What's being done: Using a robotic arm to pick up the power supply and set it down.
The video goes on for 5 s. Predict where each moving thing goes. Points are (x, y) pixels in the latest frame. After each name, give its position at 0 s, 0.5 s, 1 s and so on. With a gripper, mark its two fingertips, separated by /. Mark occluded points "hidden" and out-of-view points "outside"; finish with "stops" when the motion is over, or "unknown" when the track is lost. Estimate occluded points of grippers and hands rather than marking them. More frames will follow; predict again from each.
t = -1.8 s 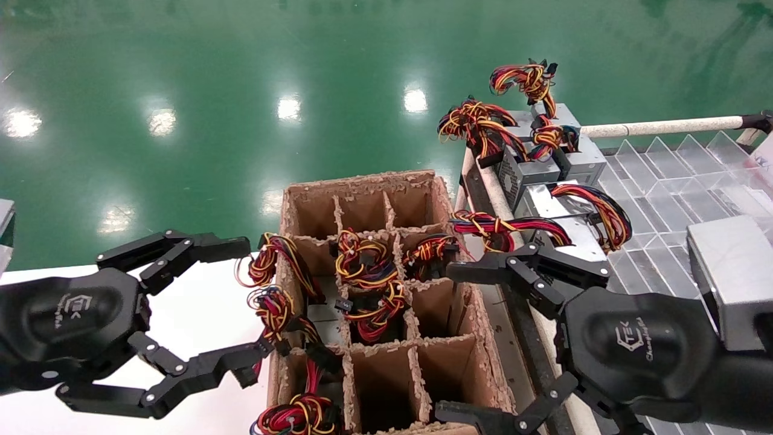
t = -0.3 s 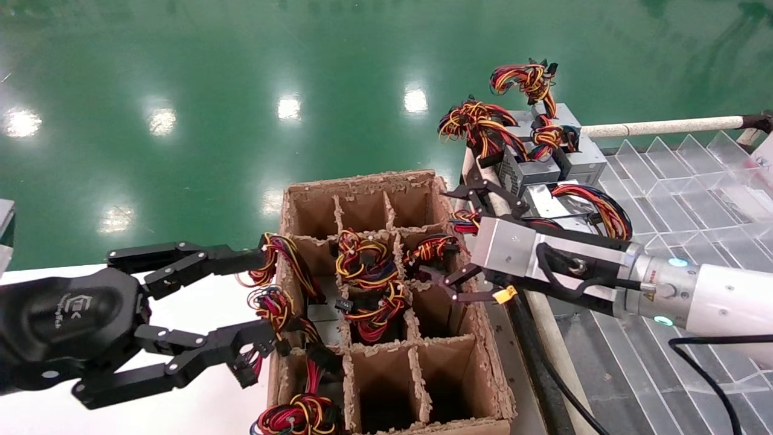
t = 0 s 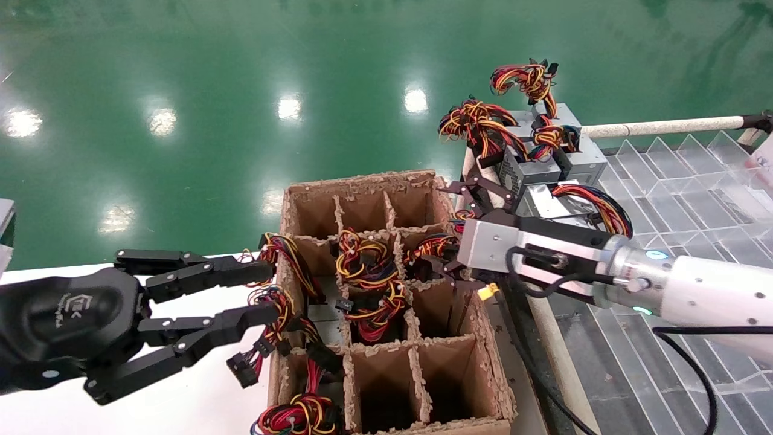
gray power supply with colored cables: (426, 268) (426, 268) (426, 268) (426, 268) (426, 268) (426, 268) (426, 268) (425, 267) (422, 261) (435, 200) (487, 98)
robot's left gripper: (271, 313)/(265, 262) (273, 293)/(272, 279) stops
robot's right gripper: (439, 254)/(450, 201) (446, 250)/(450, 213) (444, 243)/(444, 229) (437, 233)/(437, 225) (438, 240)/(435, 220) (446, 238)/(440, 205) (447, 238)/(443, 217) (447, 231)/(446, 224) (441, 201)/(441, 195) (459, 83)/(461, 76) outside

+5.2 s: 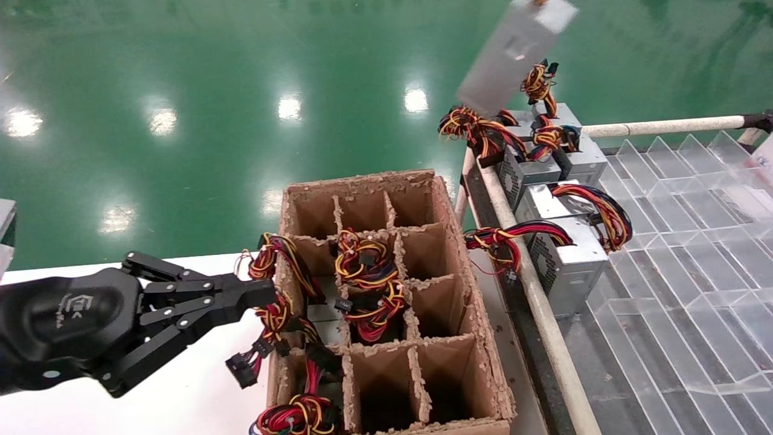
gray power supply with colored cables: (517, 54) (653, 54) (693, 77) (691, 128) (645, 133) (636, 145) (634, 140) (627, 137) stops
robot's right gripper: outside outside outside outside outside (704, 16)/(708, 11) (699, 13)/(703, 9) (678, 13)/(680, 8) (682, 16)/(682, 11) (691, 14)/(690, 10) (701, 21)/(700, 19)

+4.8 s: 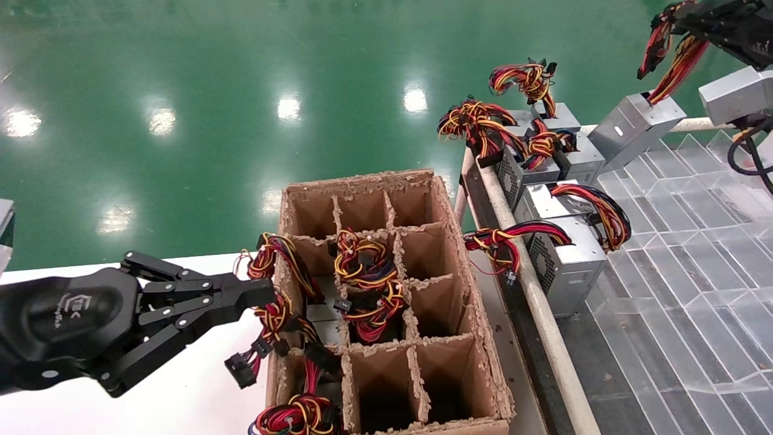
gray power supply with colored cables: (633, 130) (622, 132) (611, 133) (604, 136) (603, 140) (603, 144) stops
robot's right gripper: (696, 18)/(695, 15) (700, 25)/(698, 23) (650, 36)/(648, 33) (605, 50)/(603, 47) (586, 52)/(585, 50) (596, 61)/(595, 58) (597, 66)/(596, 62) (592, 62)/(591, 50) (592, 60)/(603, 26) (574, 81)/(609, 23) (529, 139)/(565, 73)

